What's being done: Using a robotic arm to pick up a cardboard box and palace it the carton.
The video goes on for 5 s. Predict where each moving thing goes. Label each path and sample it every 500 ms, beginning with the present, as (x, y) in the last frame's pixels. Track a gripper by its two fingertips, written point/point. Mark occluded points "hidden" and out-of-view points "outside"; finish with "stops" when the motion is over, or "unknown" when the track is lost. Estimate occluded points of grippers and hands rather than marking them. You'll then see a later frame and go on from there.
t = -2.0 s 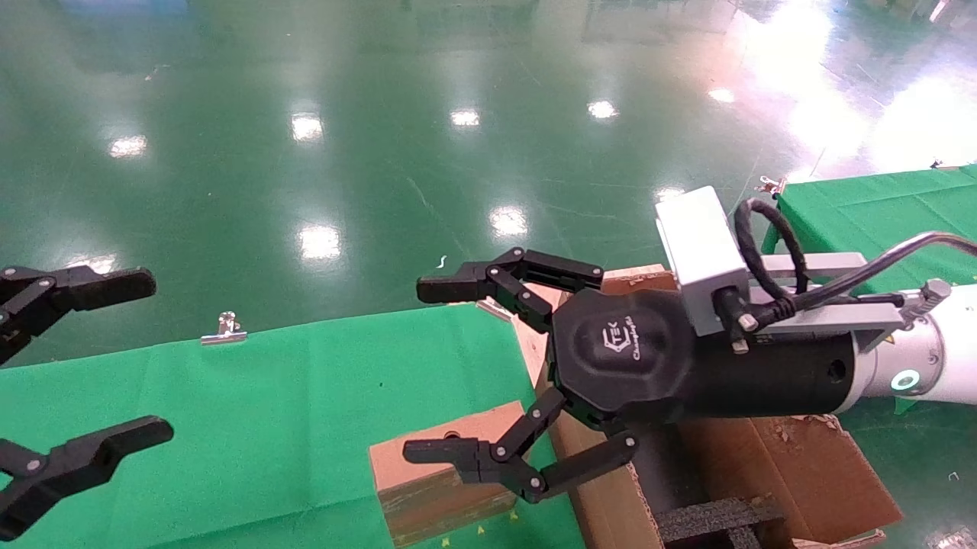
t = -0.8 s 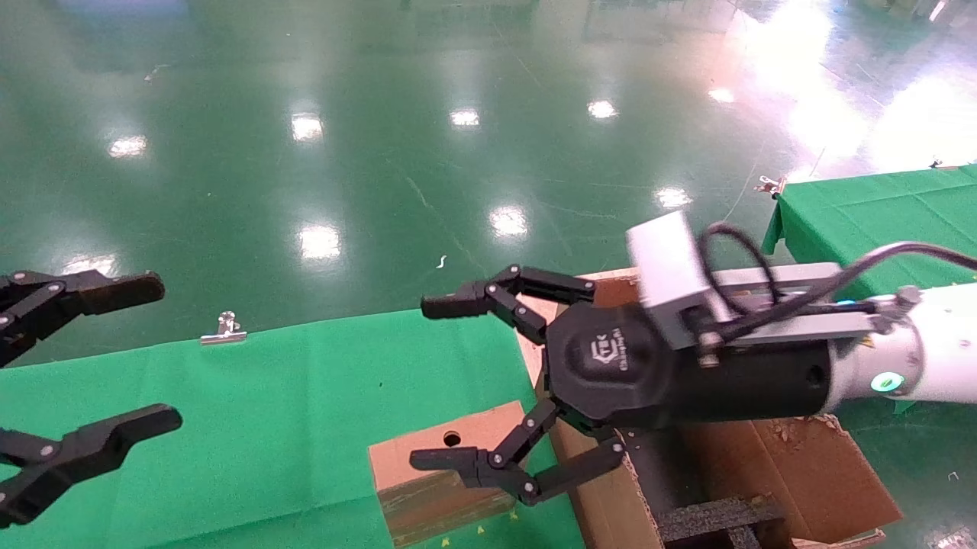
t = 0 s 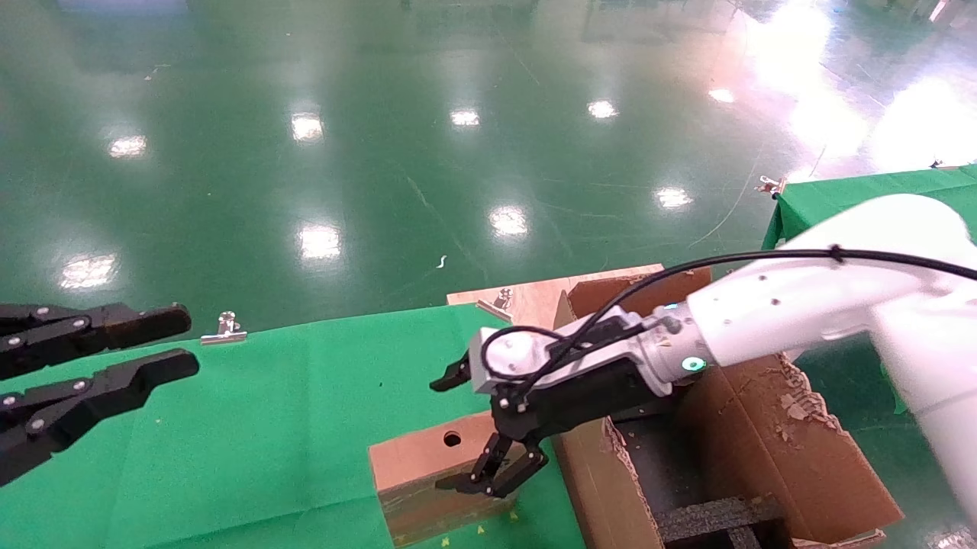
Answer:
small brown cardboard box: (450, 473) (450, 473) (450, 473) (449, 461) (447, 449) (453, 366) (522, 266) (677, 290) (746, 354) (744, 376) (745, 379)
robot's left gripper: (108, 373)/(99, 322) (110, 351)/(107, 339) (110, 353)/(107, 337) (107, 375)/(97, 319) (94, 407)/(76, 300) (82, 424)/(62, 292) stops
robot's right gripper: (444, 473)/(437, 395) (470, 481)/(451, 412) (473, 481)/(452, 414) (467, 476)/(451, 421) (458, 458)/(451, 430) (464, 344)/(462, 327) (542, 240)/(542, 224) (693, 260)/(696, 246) (763, 334)/(766, 321) (760, 346)/(763, 334) (755, 349)/(761, 339)

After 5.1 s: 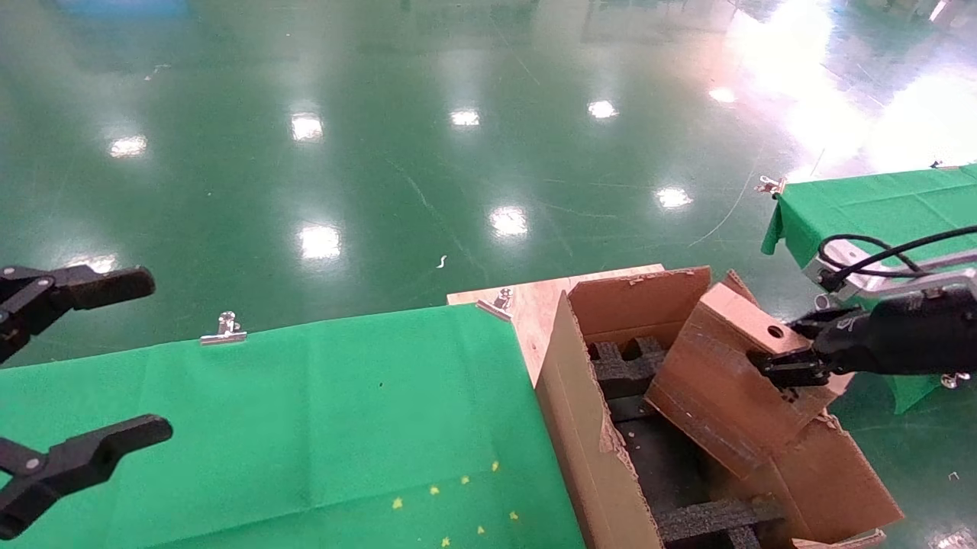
small brown cardboard box: (745, 380) (774, 377) (774, 384) (765, 393) (757, 402) (744, 419) (735, 433) (729, 441) (728, 444) (724, 443) (711, 448)
robot's right gripper: (758, 350)/(765, 341) (784, 348)/(795, 344) (787, 354)/(798, 350) (774, 366)/(783, 362) (754, 377)/(763, 373) (738, 403)/(746, 400) (724, 429)/(731, 426) (721, 443)/(727, 441) (719, 443)/(727, 440) (710, 429)/(730, 421) (683, 372)/(722, 358)

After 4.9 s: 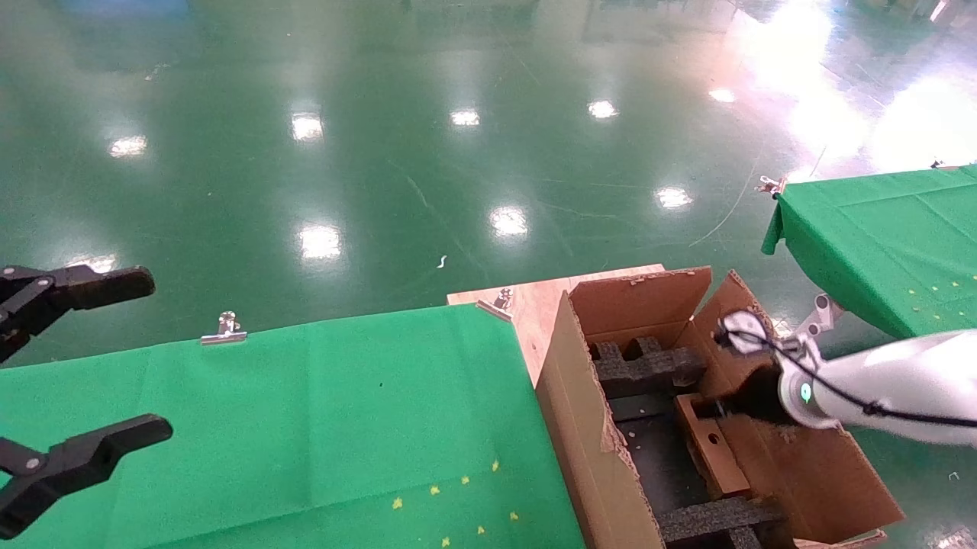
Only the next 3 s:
robot's right gripper: (692, 390)/(727, 377) (629, 306)/(674, 288) (576, 274)/(620, 252) (555, 290)/(597, 263) (503, 326)/(537, 283) (457, 362)/(482, 297) (429, 398)/(442, 300)

